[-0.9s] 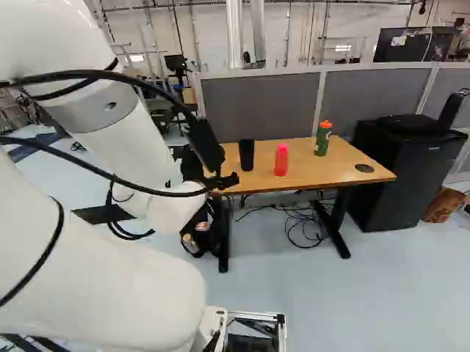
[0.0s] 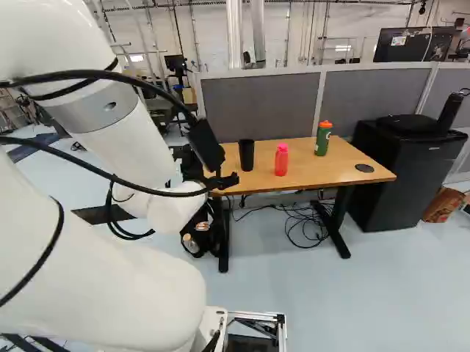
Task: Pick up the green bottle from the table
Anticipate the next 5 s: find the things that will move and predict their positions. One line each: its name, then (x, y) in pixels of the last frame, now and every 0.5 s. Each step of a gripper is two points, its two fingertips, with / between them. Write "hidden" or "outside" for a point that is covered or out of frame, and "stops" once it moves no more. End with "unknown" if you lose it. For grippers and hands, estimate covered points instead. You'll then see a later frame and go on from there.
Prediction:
green bottle with orange cap: (322, 139) (308, 137) (282, 136) (247, 136) (226, 139) (218, 143) (228, 148) (231, 155) (220, 162) stops
black robot gripper: (236, 176)/(173, 177) (236, 176)/(173, 177) (236, 176)/(173, 177) (236, 176)/(173, 177) (236, 176)/(173, 177) (236, 176)/(173, 177) (236, 176)/(173, 177) (236, 177)/(173, 177) (236, 174)/(175, 175) (237, 168)/(181, 169) (236, 161)/(189, 162)

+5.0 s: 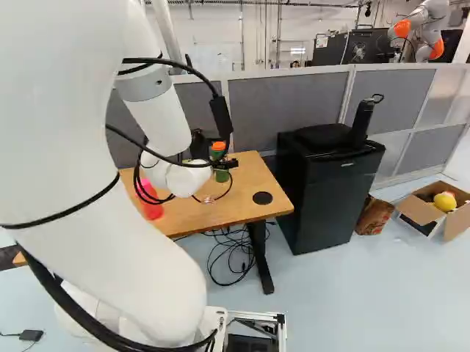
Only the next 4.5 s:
black robot gripper: (236, 161)/(189, 162) (237, 161)/(195, 162) (239, 161)/(200, 163) (237, 160)/(205, 162) (232, 159)/(210, 160) (229, 156)/(212, 158) (225, 155)/(208, 156) (225, 156)/(208, 158) (225, 162)/(206, 163) (225, 168)/(205, 169)

